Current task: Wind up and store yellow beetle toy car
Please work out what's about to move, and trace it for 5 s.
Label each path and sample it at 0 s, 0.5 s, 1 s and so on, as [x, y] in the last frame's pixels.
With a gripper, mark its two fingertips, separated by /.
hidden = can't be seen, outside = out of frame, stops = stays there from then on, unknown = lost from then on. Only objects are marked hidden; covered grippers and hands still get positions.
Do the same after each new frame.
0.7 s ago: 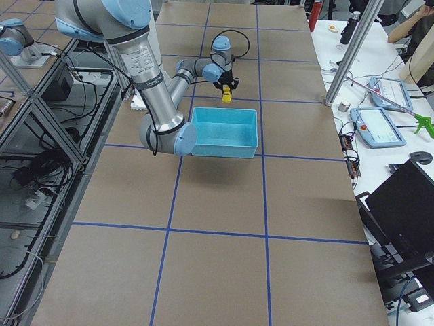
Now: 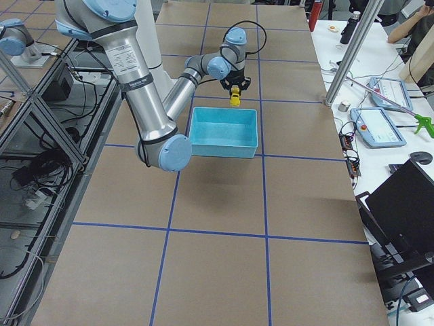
yellow beetle toy car: [235, 97] [231, 110] [227, 124] [224, 135] stops
robot's right gripper: [231, 95]/[240, 95] [223, 113]/[231, 113] [224, 126]/[232, 126] [219, 132]/[228, 132] [216, 124]/[233, 125] [229, 106]/[246, 112] [249, 141]/[260, 157] [236, 181]/[239, 204] [230, 198]/[230, 223] [232, 205]/[233, 229] [234, 200]/[236, 223]

